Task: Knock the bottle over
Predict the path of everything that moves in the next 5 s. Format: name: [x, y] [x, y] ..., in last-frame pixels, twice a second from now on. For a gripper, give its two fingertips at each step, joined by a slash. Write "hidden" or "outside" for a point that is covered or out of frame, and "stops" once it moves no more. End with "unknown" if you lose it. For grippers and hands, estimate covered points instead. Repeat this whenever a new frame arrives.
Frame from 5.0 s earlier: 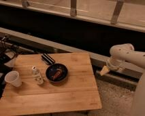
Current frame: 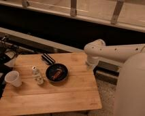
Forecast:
robot's right gripper: [88, 71]/[89, 71] [84, 71]/[85, 70] [79, 70]/[79, 69] [77, 70]/[77, 69] [75, 70]/[75, 69] [74, 70]/[74, 69] [73, 70]/[73, 69] [72, 71]/[72, 70] [68, 67]/[68, 66] [56, 63]/[57, 61] [56, 64]/[57, 63]

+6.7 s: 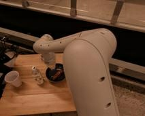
robot's right gripper: [52, 69]/[52, 68] [48, 68]/[49, 67] [45, 69]/[46, 66] [44, 71]/[44, 70] [43, 73]/[44, 72] [42, 76]/[42, 75] [41, 77]/[41, 76] [42, 76]/[42, 75] [41, 76]/[42, 75] [42, 71]/[42, 70] [39, 66]/[39, 65]

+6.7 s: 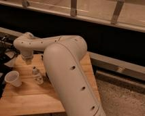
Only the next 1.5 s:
robot's right gripper: [27, 66]/[27, 65] [27, 65]/[27, 65] [26, 66]/[26, 65] [31, 64]/[31, 64]

